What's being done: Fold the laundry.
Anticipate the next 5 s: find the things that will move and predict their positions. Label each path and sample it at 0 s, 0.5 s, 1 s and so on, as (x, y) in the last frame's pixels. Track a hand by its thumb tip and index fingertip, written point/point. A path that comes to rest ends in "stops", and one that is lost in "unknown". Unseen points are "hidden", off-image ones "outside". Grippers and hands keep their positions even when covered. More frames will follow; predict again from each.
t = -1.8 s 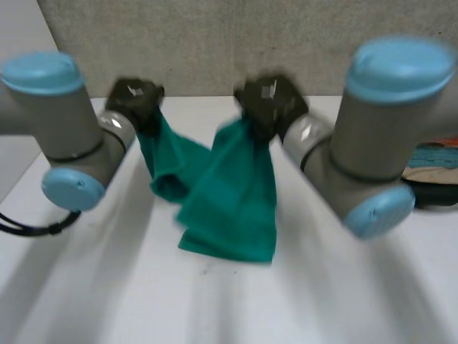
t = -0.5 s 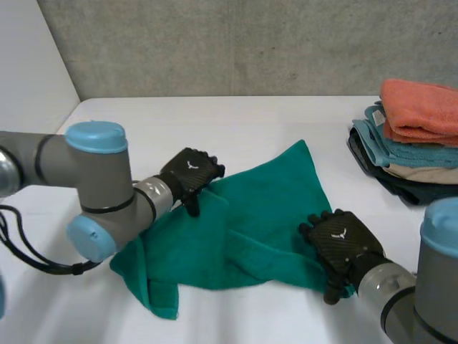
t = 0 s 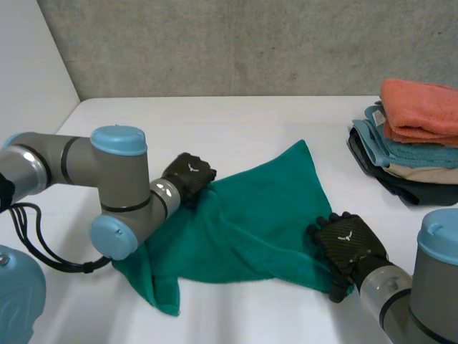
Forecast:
green towel: (240, 228) (218, 192) (228, 59) (228, 168) (238, 176) (238, 176) (237, 176) (235, 182) (229, 195) (216, 140) (191, 69)
left robot hand: (192, 206)/(210, 183) (150, 136)/(161, 116) outside (109, 198)/(119, 172) (103, 196)/(110, 170) (98, 192)/(104, 167) (96, 191)/(102, 167) (93, 204)/(101, 180) (80, 235)/(92, 211) (71, 127)/(78, 106) (51, 97)/(55, 74)
right robot hand: (335, 299)/(311, 231) (333, 182)/(311, 150) outside (316, 214)/(298, 177) (338, 247)/(326, 200) (347, 235)/(337, 192) (339, 232)/(335, 198) (347, 230)/(338, 208) (391, 228)/(360, 200) (355, 119)/(339, 95) (349, 92)/(333, 63)

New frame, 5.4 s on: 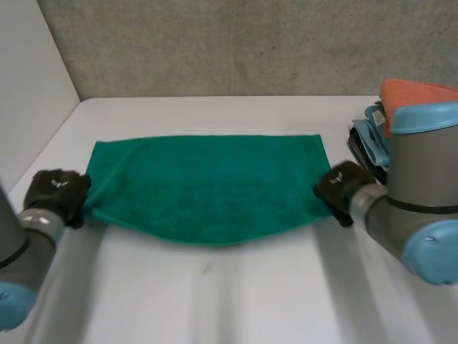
green towel: (211, 186) (218, 222) (218, 215) (218, 208) (216, 207) (241, 214) (226, 219) (204, 221) (205, 221) stops
left robot hand: (77, 225)/(85, 200) (74, 229)/(94, 202) (87, 212)/(98, 168) (99, 195)/(102, 134) (100, 202)/(101, 138) (97, 204)/(98, 140) (93, 199)/(91, 133) (96, 194)/(98, 127) (158, 216)/(177, 154) (157, 216)/(172, 162) (145, 213)/(157, 158)
right robot hand: (346, 224)/(320, 197) (371, 231)/(339, 201) (360, 228)/(332, 186) (350, 226)/(325, 171) (359, 232)/(340, 193) (389, 207)/(374, 182) (246, 205)/(232, 185) (181, 212)/(152, 170) (250, 247)/(220, 192) (277, 259)/(251, 214) (275, 262)/(250, 219)

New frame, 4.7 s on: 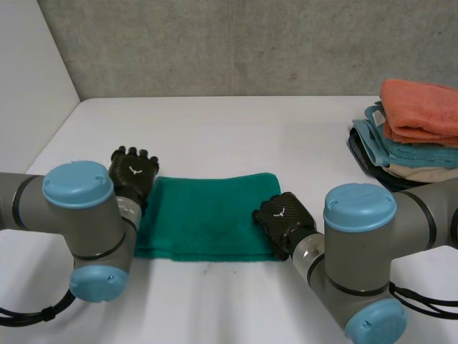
green towel: (208, 219) (210, 224) (215, 232) (218, 238) (221, 240) (221, 241) (219, 239) (220, 238) stops
left robot hand: (145, 211)/(155, 160) (144, 209)/(154, 151) (140, 200)/(145, 133) (150, 207)/(153, 134) (191, 264)/(203, 192) (177, 258)/(186, 185) (163, 248)/(170, 177) (156, 246)/(164, 174) stops
right robot hand: (281, 257)/(256, 217) (262, 270)/(233, 228) (228, 288)/(189, 251) (223, 291)/(172, 243) (264, 254)/(236, 195) (265, 264)/(230, 206) (262, 268)/(228, 223) (263, 272)/(229, 232) (267, 278)/(230, 230) (267, 277)/(231, 231) (264, 264)/(232, 226)

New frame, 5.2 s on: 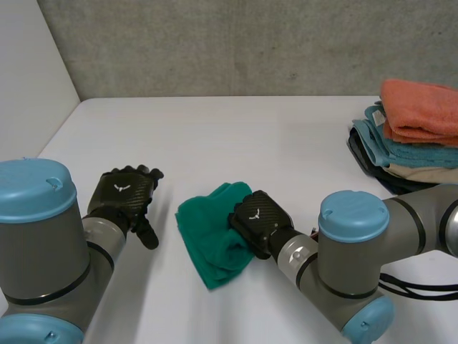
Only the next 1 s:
green towel: (220, 233) (297, 111) (412, 95)
right robot hand: (262, 256)/(233, 223) (322, 113)/(299, 83) outside

